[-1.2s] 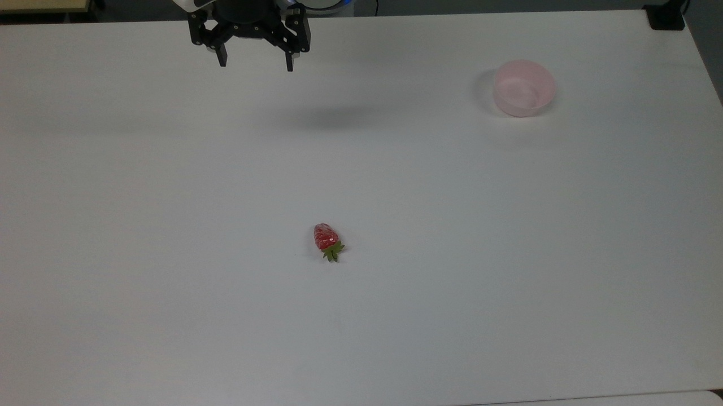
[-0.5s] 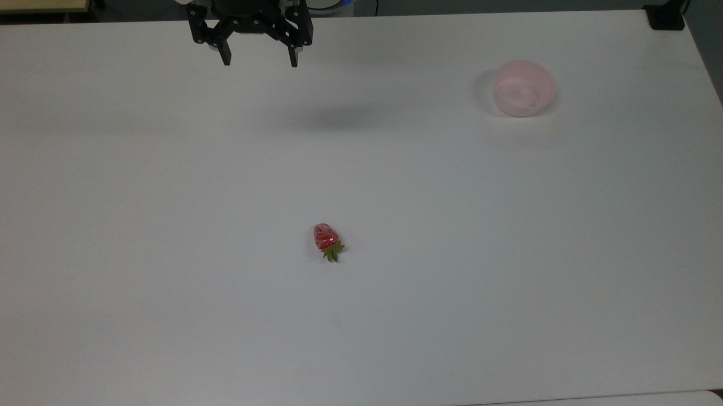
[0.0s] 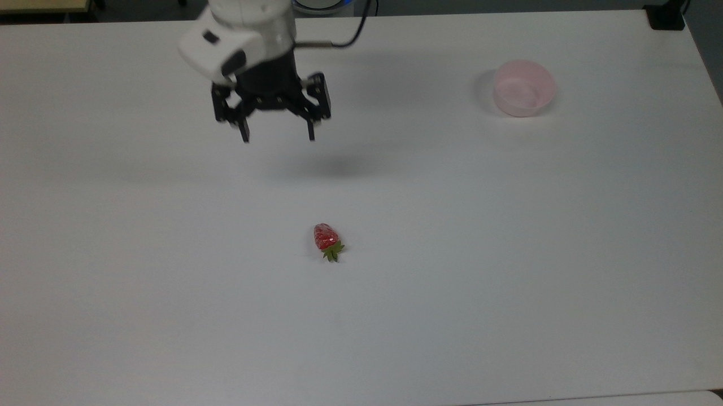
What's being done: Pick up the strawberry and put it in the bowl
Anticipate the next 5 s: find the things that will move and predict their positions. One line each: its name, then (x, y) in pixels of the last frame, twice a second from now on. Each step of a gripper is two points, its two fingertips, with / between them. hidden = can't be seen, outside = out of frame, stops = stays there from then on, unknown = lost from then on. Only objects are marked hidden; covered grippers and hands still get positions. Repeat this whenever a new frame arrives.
red strawberry: (328, 241) (328, 241) (328, 241) (330, 241) (332, 241) (332, 240) (332, 240) (333, 242) (325, 236) (320, 211) (385, 140)
gripper: (249, 139)/(308, 137) (292, 194)/(344, 185) (308, 232)/(353, 224) (319, 257)/(357, 251) (319, 245)/(342, 241) (311, 235)/(351, 226) (316, 239)/(346, 232) (320, 241)/(340, 235) (320, 242)/(340, 237) (286, 204)/(311, 201) (375, 133)/(398, 126)

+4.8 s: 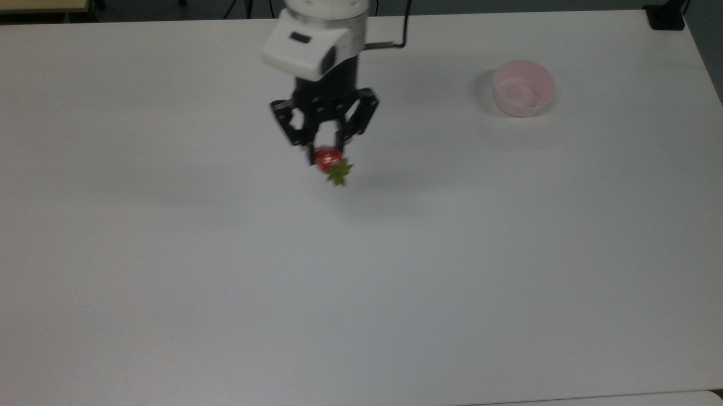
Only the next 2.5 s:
red strawberry: (332, 165) (480, 95) (531, 84) (528, 91) (520, 95) (520, 95)
gripper: (311, 161)/(336, 157) (467, 91)/(486, 81) (528, 75)/(541, 65) (519, 97)/(536, 82) (502, 75)/(545, 60) (332, 65)/(391, 68)

